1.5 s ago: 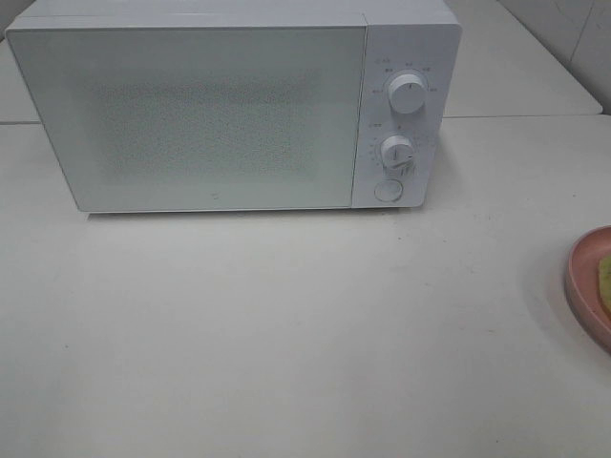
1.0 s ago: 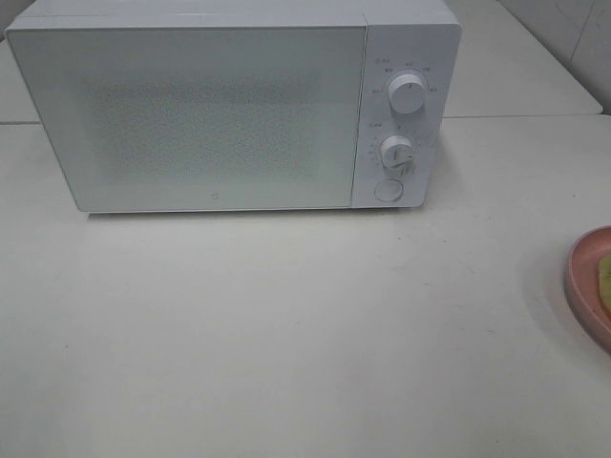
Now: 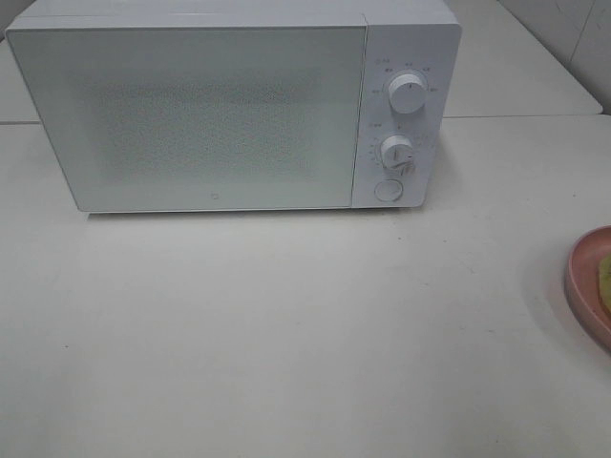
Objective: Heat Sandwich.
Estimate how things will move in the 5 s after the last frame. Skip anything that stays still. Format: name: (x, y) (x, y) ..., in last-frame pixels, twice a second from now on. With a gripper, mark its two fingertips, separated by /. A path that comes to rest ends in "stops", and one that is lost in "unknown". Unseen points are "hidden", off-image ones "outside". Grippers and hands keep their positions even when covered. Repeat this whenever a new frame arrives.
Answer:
black robot gripper: outside outside outside (537, 116)/(544, 114) (483, 164)/(489, 162) (428, 212)/(434, 210) (424, 212)/(430, 210) (439, 199)/(443, 200) (458, 197)/(460, 203) (456, 217)/(458, 223) (424, 232)/(425, 239)

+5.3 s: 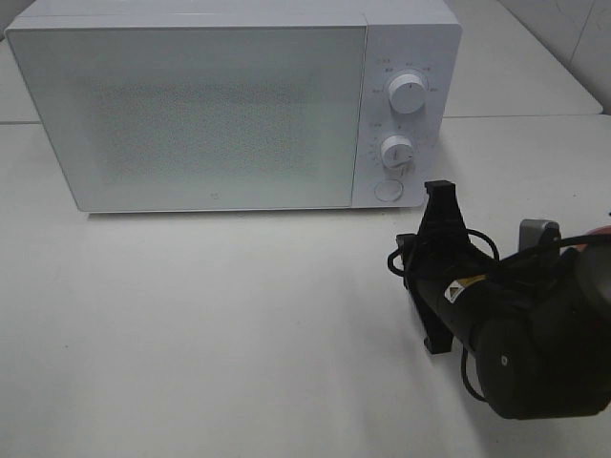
white microwave door: (199, 119) (199, 119) (199, 119) (199, 119) (194, 130) (182, 158) (157, 182) (129, 205) (109, 221) stops
black robot gripper: (401, 239)/(403, 245) (392, 213)/(394, 219) (389, 191)/(390, 197) (387, 190)/(389, 195) (386, 188)/(388, 194) (386, 186)/(388, 192) (386, 185)/(388, 191) (387, 184)/(389, 190) (389, 183)/(391, 188) (400, 219)/(403, 224) (409, 267)/(414, 271)

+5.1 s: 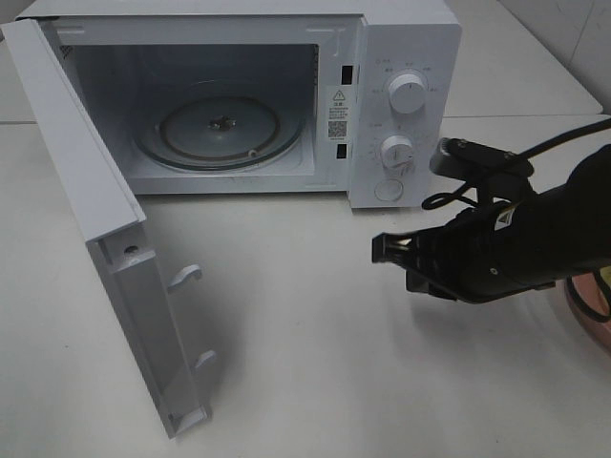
black robot gripper: (411, 277)/(416, 281) (459, 326)/(469, 326) (507, 362)/(525, 356) (542, 310)/(586, 291) (550, 290)/(599, 264) (540, 312)/(596, 285) (535, 328)/(597, 303) (559, 328)/(597, 312) (584, 324)/(593, 316) (590, 331)/(598, 321) (583, 327)/(592, 318)

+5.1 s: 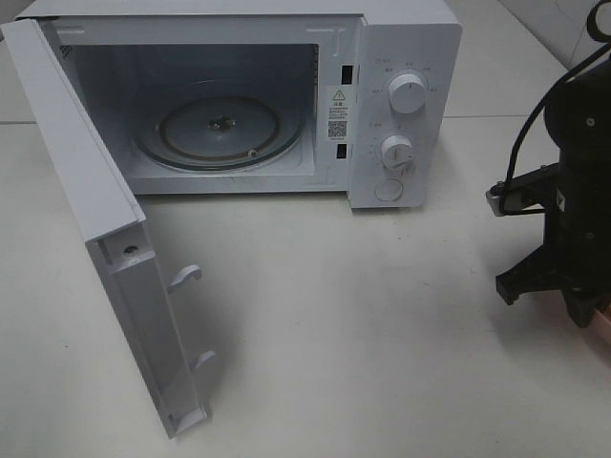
pink plate with sandwich: (609, 281) (609, 277) (603, 284) (556, 296) (498, 303) (413, 286) (393, 272) (366, 264) (341, 252) (313, 230) (281, 209)
black robot gripper: (580, 325)/(590, 317) (573, 326)/(582, 318) (562, 348)/(571, 339) (537, 363)/(544, 351) (509, 368)/(515, 357) (465, 349)/(470, 338) (456, 329)/(461, 317) (442, 310)/(446, 299) (424, 291)/(429, 280) (397, 265)/(402, 255) (360, 242)/(365, 231)

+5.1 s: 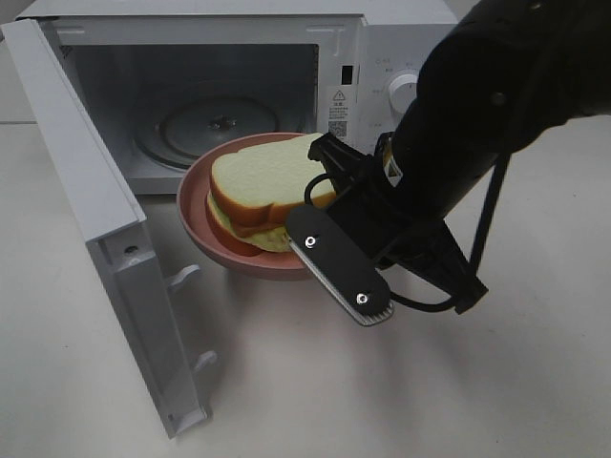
pink plate with sandwich: (275, 205) (247, 189) (223, 172) (208, 161) (201, 146) (201, 130) (205, 121) (208, 125) (209, 130) stops
black robot gripper: (352, 238)/(357, 227) (319, 219)/(324, 210) (288, 202)/(293, 193) (265, 192)/(270, 183) (249, 178)/(253, 169) (240, 163)/(243, 154) (239, 155)/(243, 147) (239, 156)/(243, 145) (239, 161)/(246, 144) (240, 165)/(251, 143) (252, 174)/(272, 159)

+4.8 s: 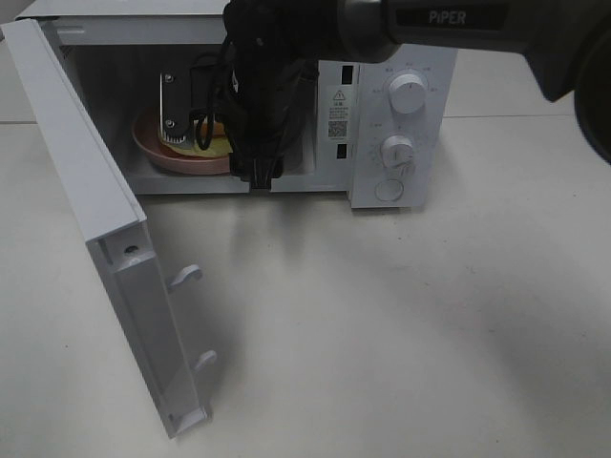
black robot gripper: (245, 170)/(263, 151) (263, 179)/(285, 172) (291, 205)/(325, 200) (343, 227)/(378, 224) (392, 244)/(431, 246) (489, 280)/(530, 287) outside outside outside outside outside

